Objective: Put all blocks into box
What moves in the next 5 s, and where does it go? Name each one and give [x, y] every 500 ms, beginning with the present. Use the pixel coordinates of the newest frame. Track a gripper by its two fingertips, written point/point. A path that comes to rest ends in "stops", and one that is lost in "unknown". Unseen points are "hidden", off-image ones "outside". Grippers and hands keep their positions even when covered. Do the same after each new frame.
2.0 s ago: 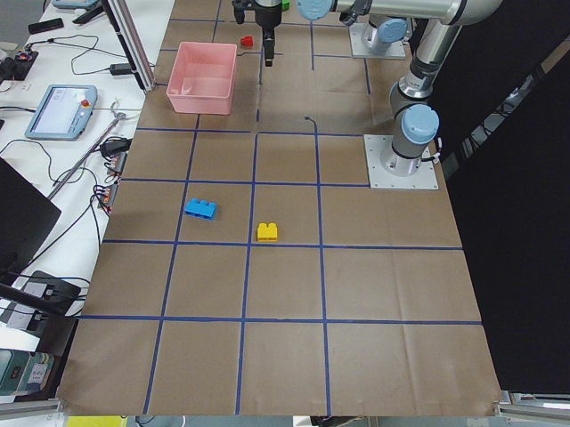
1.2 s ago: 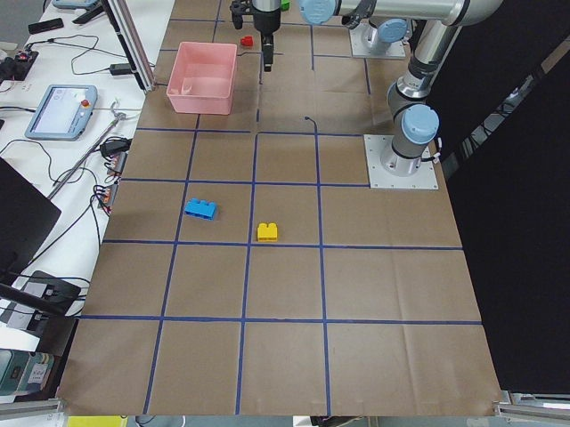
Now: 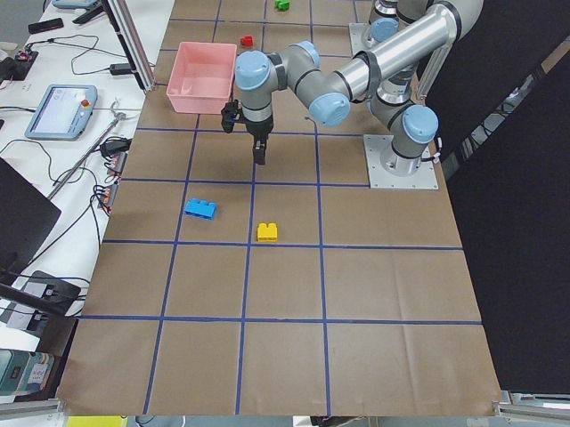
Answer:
yellow block: [267, 232] [267, 232] [267, 232] [267, 232] [259, 221] [234, 185] [208, 149] [196, 107] [198, 101] [201, 95] hidden
robot's left gripper: [261, 164]/[265, 140] [252, 196]/[258, 173] [255, 230]/[260, 207] [263, 243]/[268, 221] [265, 242]/[269, 224] [248, 221]/[252, 206] [203, 158]/[211, 146] [186, 102]/[195, 93] [192, 83]/[202, 75] [183, 86]/[198, 74] [178, 145]/[189, 128]
robot's right gripper: outside outside outside outside [283, 2]/outside [286, 8]/[278, 2] [287, 9]/[279, 4] [287, 9]/[279, 4] [287, 9]/[280, 4] [286, 6]/[280, 2] outside

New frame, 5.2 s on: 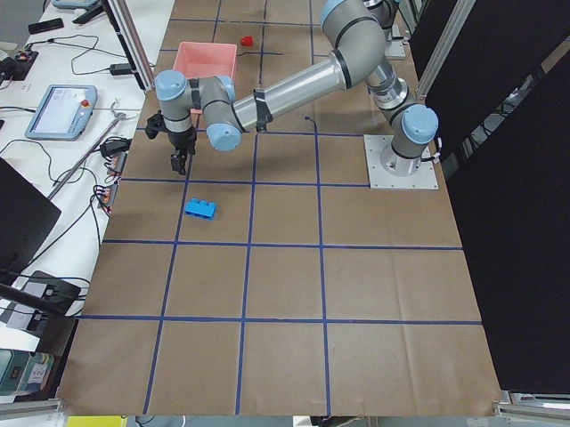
blue block: [200, 209] [200, 209] [200, 210] [200, 199] [199, 162] [198, 125] [197, 98] hidden hidden hidden hidden
green block: hidden hidden hidden [223, 15] hidden hidden hidden hidden hidden [208, 67] [208, 67]
red block: [247, 41] [247, 41] [247, 41] [247, 41] [247, 41] [247, 41] [247, 41] hidden hidden [245, 39] [239, 31]
robot's left gripper: [183, 173]/[192, 154] [189, 206]/[201, 186] [192, 219]/[204, 200] [196, 215]/[203, 202] [196, 189]/[202, 176] [195, 138]/[198, 125] [198, 93]/[199, 80] [199, 86]/[201, 68] [212, 77]/[214, 59] [232, 66]/[234, 49] [252, 58]/[252, 41]
robot's right gripper: outside outside outside [217, 30]/[217, 22] [211, 60]/[213, 52] [210, 56]/[213, 45] [216, 28]/[218, 18] [230, 24]/[231, 15] [243, 40]/[244, 31] [245, 48]/[245, 40] [246, 47]/[246, 44]

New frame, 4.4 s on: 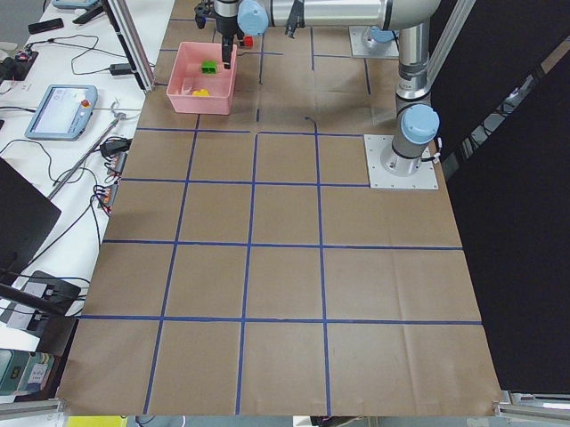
red block: [247, 41] [241, 33] [235, 24] [228, 19] [217, 22] [210, 30] [210, 54] [210, 72] stops
robot's left gripper: [228, 69]/[230, 52] [249, 59]/[250, 42] [262, 58]/[262, 40] [265, 57]/[265, 40] stops
robot's right gripper: [245, 47]/[245, 38] [246, 48]/[246, 45] [240, 41]/[240, 37] [223, 19]/[224, 16] [213, 20]/[214, 17] [203, 34]/[204, 31] [203, 58]/[204, 54] [203, 63]/[207, 55] [205, 43]/[210, 32] [227, 12]/[229, 0] outside

